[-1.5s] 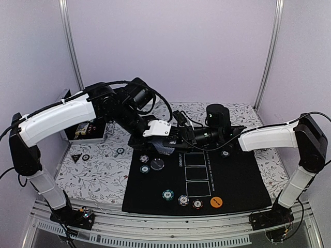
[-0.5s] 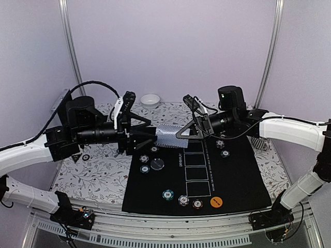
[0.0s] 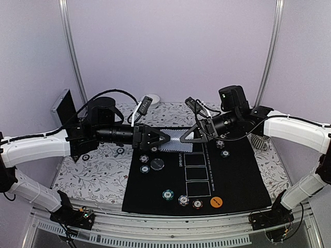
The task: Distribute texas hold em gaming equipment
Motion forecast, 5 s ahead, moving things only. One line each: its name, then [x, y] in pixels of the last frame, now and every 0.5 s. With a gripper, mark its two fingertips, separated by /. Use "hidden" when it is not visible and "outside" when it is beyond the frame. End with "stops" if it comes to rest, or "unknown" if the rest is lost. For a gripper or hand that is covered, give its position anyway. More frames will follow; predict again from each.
left gripper: [170, 137]/[169, 139] [168, 133]/[168, 146] [167, 128]/[168, 153] [168, 125]/[170, 157] [173, 126]/[174, 155] [175, 127]/[175, 153] [175, 127]/[175, 151] [176, 128]/[175, 150] stops

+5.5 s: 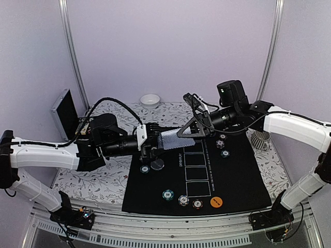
left gripper: [175, 128]/[178, 148] [173, 126]/[178, 157] [176, 128]/[179, 159] [176, 128]/[179, 154] [176, 128]/[179, 150] [176, 128]/[179, 149] [177, 128]/[179, 149] [176, 125]/[180, 148] [177, 126]/[181, 154] [176, 126]/[180, 153] [175, 127]/[179, 151]

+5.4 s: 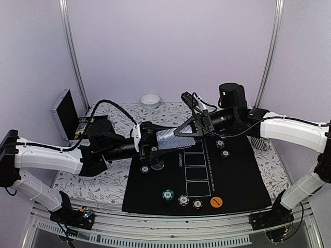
right gripper: [174, 133]/[176, 135] [174, 132]/[176, 134] [174, 130]/[177, 134] [175, 132]/[178, 135] [178, 132]/[180, 134] [181, 131]/[183, 132] [182, 129]/[184, 131] [181, 129]/[182, 131] [177, 130]/[179, 132] [179, 131]/[180, 132] [181, 131]/[182, 132]

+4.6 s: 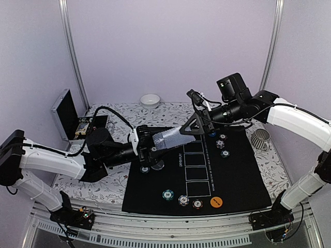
deck of blue-backed playing cards: [172, 139] [171, 139] [170, 139] [170, 139] [169, 140] [167, 142] [147, 140] [133, 137] [129, 138] stops
blue-backed playing card: [178, 137] [179, 137] [178, 137] [179, 136] [181, 131] [183, 123] [192, 108] [192, 104] [184, 110] [171, 126] [156, 136]
blue-backed playing card: [172, 138] [171, 138] [170, 138] [170, 138] [169, 140] [167, 142] [147, 139] [133, 136] [129, 137] stops
left gripper: [171, 128]/[174, 149] [170, 128]/[173, 149] [169, 128]/[173, 149] [169, 128]/[172, 149] [167, 129]/[171, 150] [165, 132]/[170, 151] [144, 132]/[151, 148] [129, 131]/[137, 145] [125, 132]/[134, 146] stops
right gripper: [180, 131]/[181, 132] [182, 130]/[183, 131] [185, 129]/[186, 130] [187, 127]/[188, 128] [189, 121]/[190, 122] [192, 112]/[193, 113] [200, 100]/[201, 101] [198, 97]/[199, 99] [190, 102]/[191, 103] [176, 118]/[177, 119] [161, 129]/[162, 130]

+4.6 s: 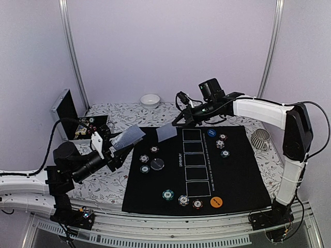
deck of blue-backed playing cards: [128, 137] [128, 137] [128, 137] [128, 137] [128, 137] [135, 142] [147, 144] [147, 144] [147, 144] [146, 143] [144, 143]
blue-backed playing card: [167, 132] [151, 138] [144, 141] [142, 142] [141, 144] hidden hidden hidden hidden hidden hidden
blue-backed playing card: [128, 137] [128, 137] [128, 137] [128, 137] [128, 137] [136, 142] [147, 144] [148, 143] [152, 140] [154, 137] [156, 133]
left gripper: [124, 132]/[133, 146] [124, 132]/[133, 146] [123, 132]/[133, 146] [123, 132]/[133, 145] [123, 132]/[133, 145] [133, 135]/[139, 151] [143, 136]/[150, 153] [143, 135]/[151, 153] [143, 135]/[150, 153] stops
right gripper: [172, 123]/[173, 125] [157, 130]/[158, 131] [149, 132]/[152, 134] [147, 128]/[152, 131] [145, 124]/[152, 129] [168, 90]/[169, 92] [161, 125]/[163, 129] [154, 141]/[157, 143] [156, 139]/[158, 141] [159, 136]/[160, 137] [164, 131]/[165, 132]

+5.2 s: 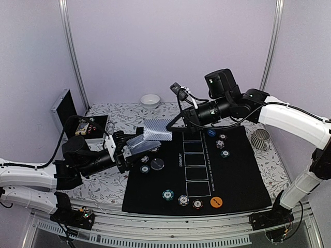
deck of blue-backed playing cards: [143, 143] [142, 144] [141, 141] [140, 141] [138, 143] stops
blue-backed playing card: [158, 130] [190, 101] [215, 109] [231, 116] [235, 124] [235, 129] [235, 133] [236, 131] [238, 129] [235, 128] [225, 125]
left gripper: [140, 135]/[147, 152] [139, 136]/[146, 152] [137, 134]/[144, 150] [136, 134]/[143, 150] [134, 135]/[142, 152] stops
right gripper: [166, 128]/[167, 129] [199, 101]/[200, 103] [221, 110]/[222, 111] [235, 117]/[236, 118] [237, 125]/[238, 126] [237, 130]/[238, 131] [237, 134]/[238, 135] [238, 132]/[239, 133] [240, 131]/[241, 132] [238, 130]/[239, 131] [230, 126]/[231, 127]

